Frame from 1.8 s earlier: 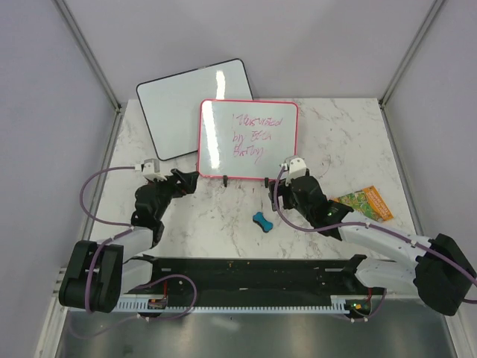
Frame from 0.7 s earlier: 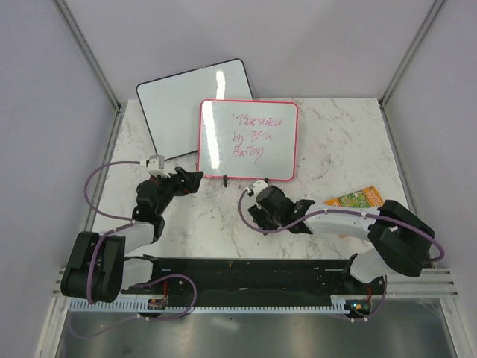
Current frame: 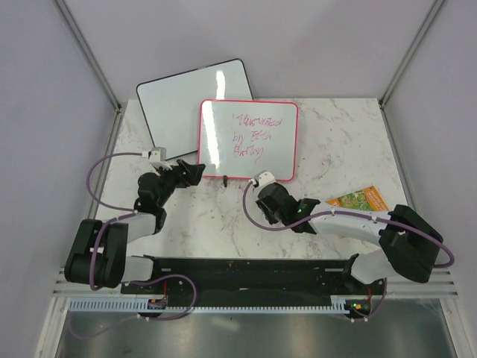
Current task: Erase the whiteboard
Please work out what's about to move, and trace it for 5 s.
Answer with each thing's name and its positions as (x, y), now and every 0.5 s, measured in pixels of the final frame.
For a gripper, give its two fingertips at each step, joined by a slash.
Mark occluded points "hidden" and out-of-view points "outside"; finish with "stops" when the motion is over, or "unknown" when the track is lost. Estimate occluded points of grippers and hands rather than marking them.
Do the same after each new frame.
robot's left gripper: (186, 165)/(204, 165) (199, 142)/(214, 142) (207, 138)/(213, 139) (211, 139)/(211, 139) (206, 139)/(207, 139) stops
robot's right gripper: (268, 209)/(268, 209) (271, 182)/(271, 182) (271, 174)/(271, 174) (273, 156)/(273, 156) (266, 144)/(266, 144) (227, 146)/(227, 146) (255, 138)/(255, 138) (261, 136)/(261, 136) (243, 145)/(243, 145) (246, 147)/(246, 147) (270, 149)/(270, 149)

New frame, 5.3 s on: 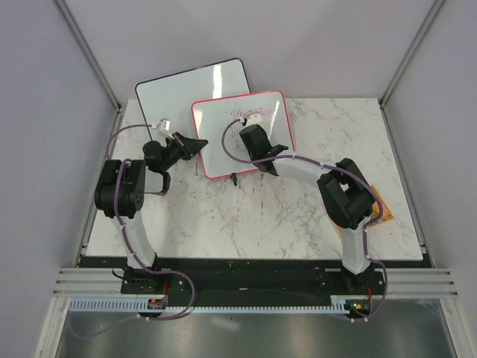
blue bone-shaped eraser: hidden hidden hidden hidden hidden hidden (258, 118) hidden hidden (220, 115) (232, 109)
robot's right gripper: (258, 150)/(258, 150) (228, 148)/(228, 148) (240, 142)/(240, 142) (258, 136)/(258, 136) (233, 143)/(233, 143) (232, 134)/(232, 134) (278, 122)/(278, 122) (265, 123)/(265, 123) (234, 122)/(234, 122) (219, 123)/(219, 123) (246, 110)/(246, 110)

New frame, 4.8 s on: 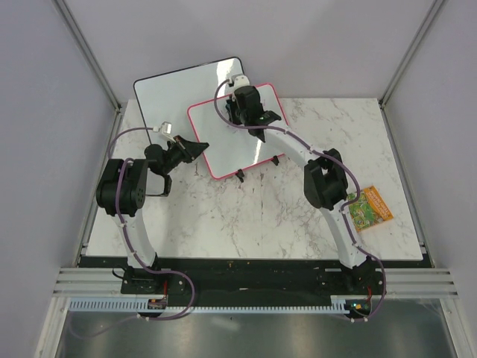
robot's right gripper: (235, 114)/(236, 114) (254, 110)/(254, 110) (234, 125)/(234, 125) (238, 124)/(238, 124) (266, 116)/(266, 116) (240, 128)/(240, 128) (225, 132)/(225, 132) (257, 112)/(257, 112) (272, 110)/(272, 110) (228, 124)/(228, 124) (221, 132)/(221, 132)

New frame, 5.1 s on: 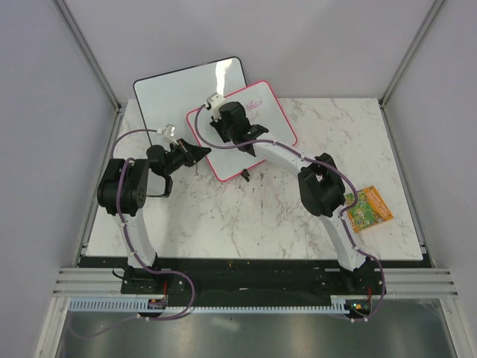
blue bone-shaped eraser: hidden hidden hidden hidden hidden (225, 112) (214, 110) (232, 103) (262, 94) (211, 112) (220, 108)
robot's right gripper: (221, 132)/(221, 132) (231, 129)/(231, 129) (272, 115)/(273, 115) (265, 116)/(265, 116) (241, 125)/(241, 125) (226, 119)/(226, 119) (208, 113)/(208, 113) (239, 99)/(239, 99) (263, 97)/(263, 97) (207, 117)/(207, 117) (242, 98)/(242, 98)

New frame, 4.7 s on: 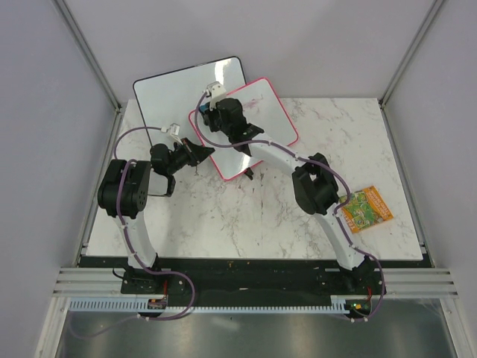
blue bone-shaped eraser: (206, 113) (227, 106) (242, 101) (229, 105) (264, 92) (253, 95) (234, 102) (241, 101) (221, 110) (241, 102) (249, 99)
robot's right gripper: (209, 116)/(209, 116) (262, 94)/(262, 94) (242, 104)/(242, 104) (229, 104)/(229, 104) (265, 93)/(265, 93) (257, 95)/(257, 95) (228, 104)/(228, 104) (246, 101)/(246, 101) (221, 110)/(221, 110) (232, 106)/(232, 106) (267, 101)/(267, 101)

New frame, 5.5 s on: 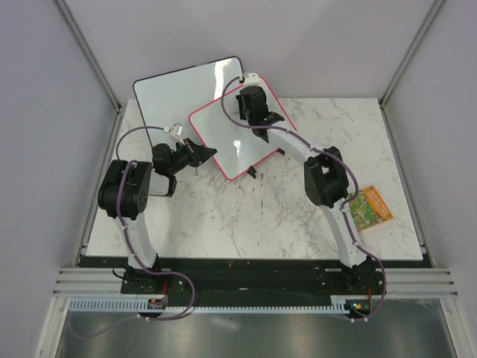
blue bone-shaped eraser: (242, 104) (223, 107) (232, 104) (252, 99) (265, 96) (257, 101) (255, 108) (255, 113) (243, 112) (232, 111) (241, 105)
robot's right gripper: (242, 108)/(243, 108) (218, 112)/(218, 112) (233, 107)/(233, 107) (259, 101)/(259, 101) (266, 101)/(267, 101) (257, 105)/(257, 105) (257, 124)/(257, 124) (257, 123)/(257, 123) (249, 118)/(249, 118) (231, 117)/(231, 117) (245, 107)/(245, 107)

